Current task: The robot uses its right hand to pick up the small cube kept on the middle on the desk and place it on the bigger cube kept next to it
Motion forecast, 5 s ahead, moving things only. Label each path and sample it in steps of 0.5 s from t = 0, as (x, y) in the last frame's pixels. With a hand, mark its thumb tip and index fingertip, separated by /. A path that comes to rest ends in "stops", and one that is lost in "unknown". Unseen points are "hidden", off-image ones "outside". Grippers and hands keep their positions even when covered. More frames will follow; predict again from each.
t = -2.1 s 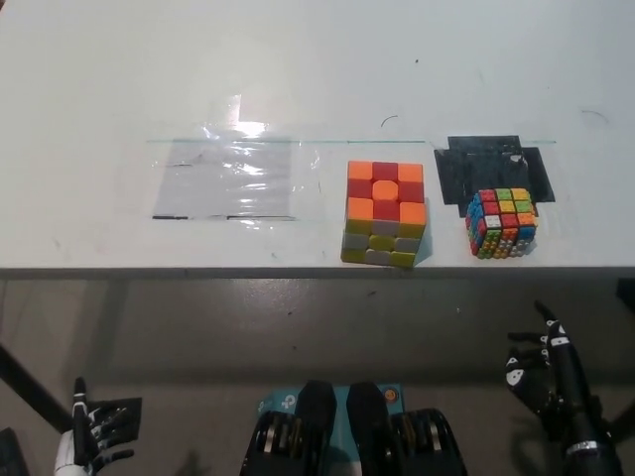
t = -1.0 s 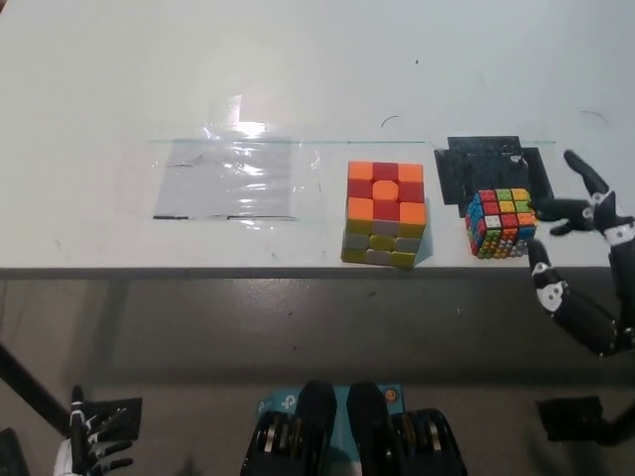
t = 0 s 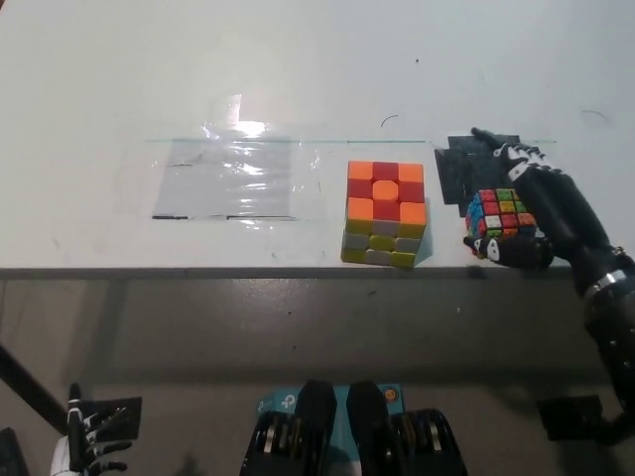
small multicolored puzzle cube: (501, 224) (501, 224) (501, 221) (491, 223) (478, 219) (475, 209) (474, 193) (471, 166) (463, 107) (433, 89) (414, 120)
left robot hand: (74, 386)/(127, 409) (74, 378)/(115, 402) (69, 372)/(111, 397) (68, 371)/(112, 397) (67, 369)/(113, 396) (67, 366)/(113, 394) (67, 367)/(113, 396) (67, 370)/(116, 401) (66, 377)/(125, 409) stops
right robot hand: (464, 240)/(472, 130) (464, 240)/(463, 148) (482, 246)/(481, 165) (491, 255)/(480, 177) (475, 248)/(472, 175) (471, 238)/(470, 171) (469, 220)/(467, 153) (465, 195)/(467, 130) (462, 146)/(461, 70) (429, 131)/(429, 48) (409, 159)/(410, 81)

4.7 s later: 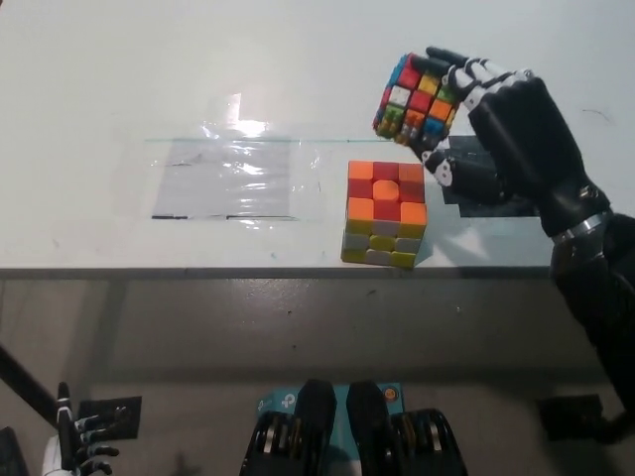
small multicolored puzzle cube: (417, 101) (412, 129) (397, 150) (386, 167) (394, 168) (382, 183) (383, 188) (386, 191) (391, 182) (391, 163) (375, 180)
left robot hand: (62, 384)/(125, 410) (64, 378)/(120, 409) (62, 374)/(112, 403) (60, 369)/(105, 398) (59, 364)/(105, 392) (58, 362)/(103, 390) (58, 362)/(103, 392) (59, 370)/(95, 404) (61, 376)/(99, 409) (63, 388)/(114, 413) (63, 391)/(116, 417)
right robot hand: (413, 143)/(412, 61) (407, 167)/(409, 91) (392, 183)/(395, 113) (379, 196)/(383, 131) (387, 199)/(391, 130) (374, 229)/(375, 133) (372, 248)/(367, 145) (378, 250)/(370, 147) (381, 240)/(375, 136) (375, 224)/(372, 118) (353, 235)/(345, 128)

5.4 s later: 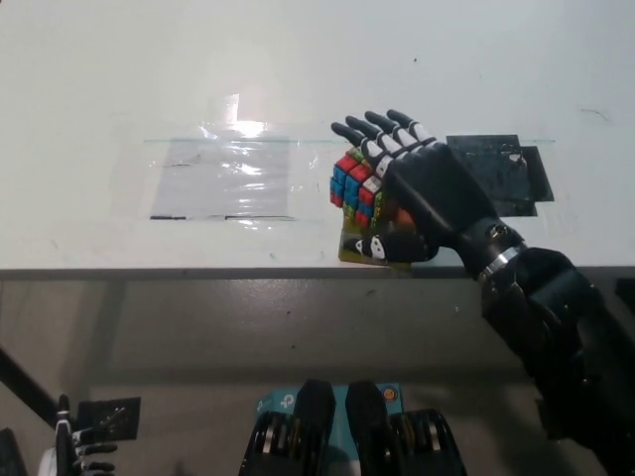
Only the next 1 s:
left robot hand: (63, 397)/(111, 420) (68, 436)/(112, 449) (62, 431)/(101, 450)
right robot hand: (344, 244)/(332, 126) (378, 226)/(367, 101) (446, 297)/(460, 159)

